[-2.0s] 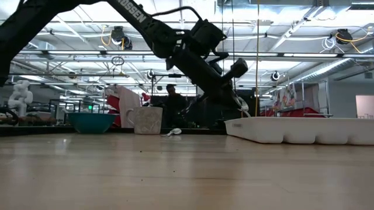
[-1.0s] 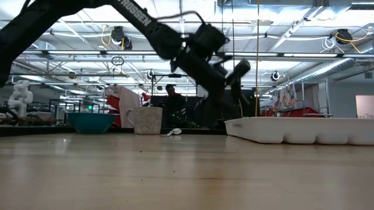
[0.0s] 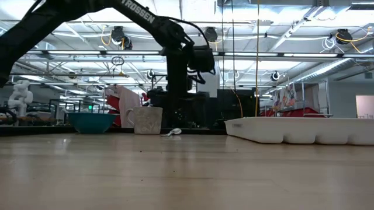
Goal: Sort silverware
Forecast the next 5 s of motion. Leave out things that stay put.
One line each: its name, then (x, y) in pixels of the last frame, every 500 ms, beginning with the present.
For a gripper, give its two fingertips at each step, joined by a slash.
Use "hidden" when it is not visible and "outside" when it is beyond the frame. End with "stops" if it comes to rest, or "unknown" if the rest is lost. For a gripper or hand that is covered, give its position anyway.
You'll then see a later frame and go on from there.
metal spoon: (172, 132) (172, 132) (172, 132) (176, 129) (190, 113) (204, 97) (218, 78) (229, 73) (237, 93) (245, 113) (247, 116)
robot's left gripper: (176, 120)/(185, 121) (167, 132)/(176, 135) (169, 133)/(177, 136) (169, 138)/(170, 138) (175, 132)/(176, 132) (205, 99)/(205, 99) (215, 86)/(216, 86) (232, 66)/(232, 66) (249, 96)/(249, 96) (244, 110)/(244, 110) (248, 125)/(248, 125)
robot's right gripper: outside outside outside outside outside outside outside/(304, 1) stops

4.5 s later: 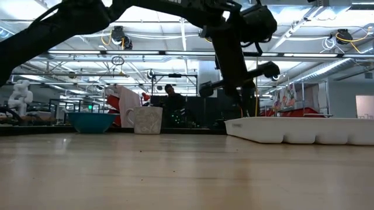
robot's left gripper: (244, 110)/(244, 110) (248, 125)/(248, 125) (246, 123)/(254, 121) (239, 87)/(249, 84) outside outside outside outside (66, 5)/outside (59, 14)/(59, 13) (52, 15)/(52, 15)
robot's right gripper: outside/(306, 1) outside/(306, 1) outside/(306, 1) outside/(307, 3) outside outside outside outside outside outside outside

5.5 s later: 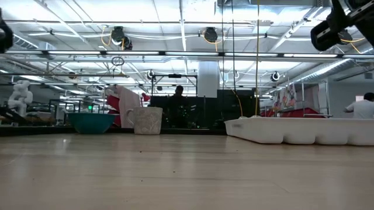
robot's left gripper: outside outside outside outside outside outside (34, 4)/(33, 3) (69, 31)/(69, 31) (85, 39)/(84, 39) (95, 50)/(95, 50) (96, 51)/(95, 51)
robot's right gripper: outside outside outside outside/(338, 9) outside/(336, 12) (356, 20)/(323, 35) (357, 23)/(324, 35) (368, 30)/(331, 40) (339, 40)/(312, 43) (309, 59)/(293, 66) (297, 70)/(286, 76)

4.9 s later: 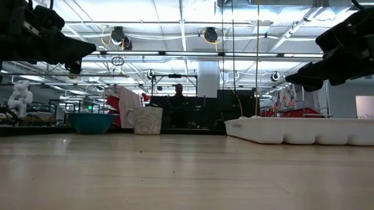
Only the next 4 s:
robot's right gripper: (297, 73)/(286, 79) (341, 21)/(312, 37) (297, 57)/(285, 66) (300, 53)/(288, 62) (311, 20)/(296, 32) (316, 18)/(299, 30) stops

